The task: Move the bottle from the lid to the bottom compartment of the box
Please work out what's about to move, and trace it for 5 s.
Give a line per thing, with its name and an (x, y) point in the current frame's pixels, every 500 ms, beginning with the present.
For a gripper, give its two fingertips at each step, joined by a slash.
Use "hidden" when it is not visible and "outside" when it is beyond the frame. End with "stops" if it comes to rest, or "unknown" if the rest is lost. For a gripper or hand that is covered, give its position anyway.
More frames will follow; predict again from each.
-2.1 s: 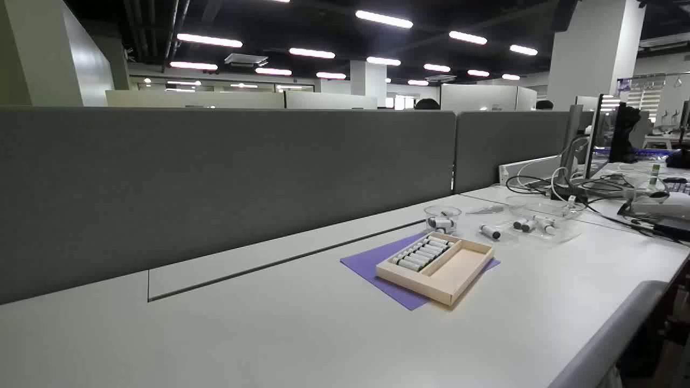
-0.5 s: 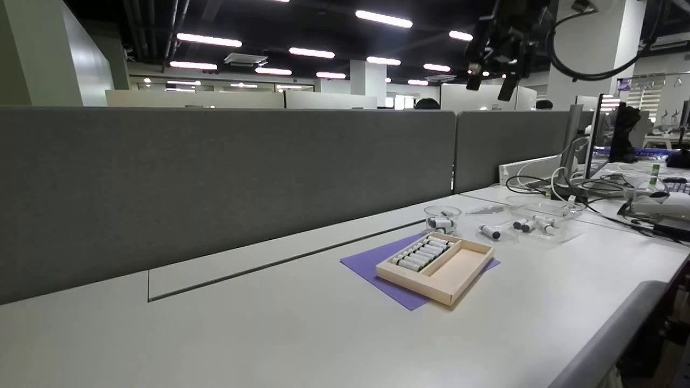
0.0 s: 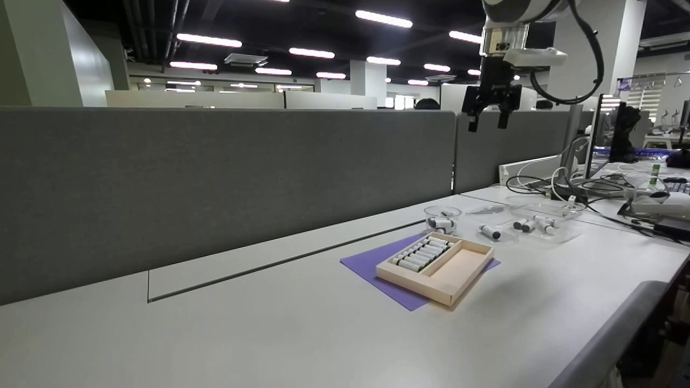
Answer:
gripper: (500, 127)/(473, 131) (496, 127)/(469, 131) (496, 132)/(470, 137) (502, 161)/(478, 168) (513, 182)/(488, 189) (512, 183)/(488, 190) (514, 204)/(490, 210) (507, 214)/(484, 220) (502, 224)/(483, 230) (496, 227)/(490, 229) (495, 215)/(490, 216)

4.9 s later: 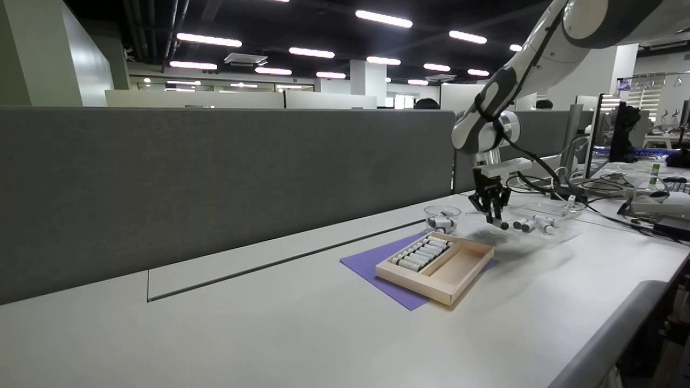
small white bottle with dark cap: (498, 222) (490, 229) (483, 237) (476, 243) (470, 246) stops
gripper: (497, 220)/(492, 222) (479, 210)/(474, 211) (466, 231)/(462, 232) (472, 241)/(469, 243) (462, 241)/(459, 243) (466, 243)/(463, 244) (468, 245)/(465, 246) (464, 244)/(461, 245) (470, 241)/(459, 244) (468, 243)/(463, 244) (466, 232)/(459, 233)

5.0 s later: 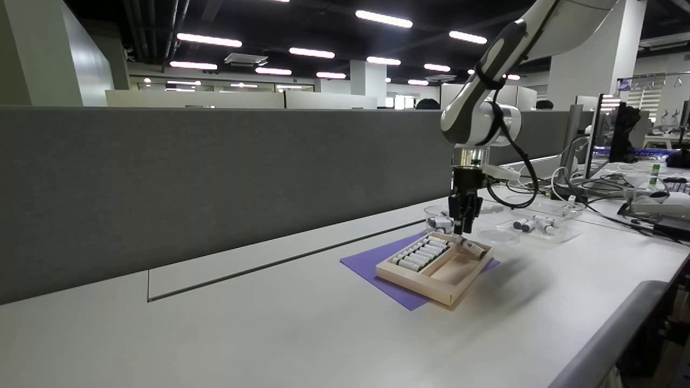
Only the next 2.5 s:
gripper: (466, 232)/(459, 233) (452, 226)/(452, 226) (454, 233)/(454, 233) (463, 238)/(463, 238) (463, 241)/(463, 241) (458, 245)/(458, 245)

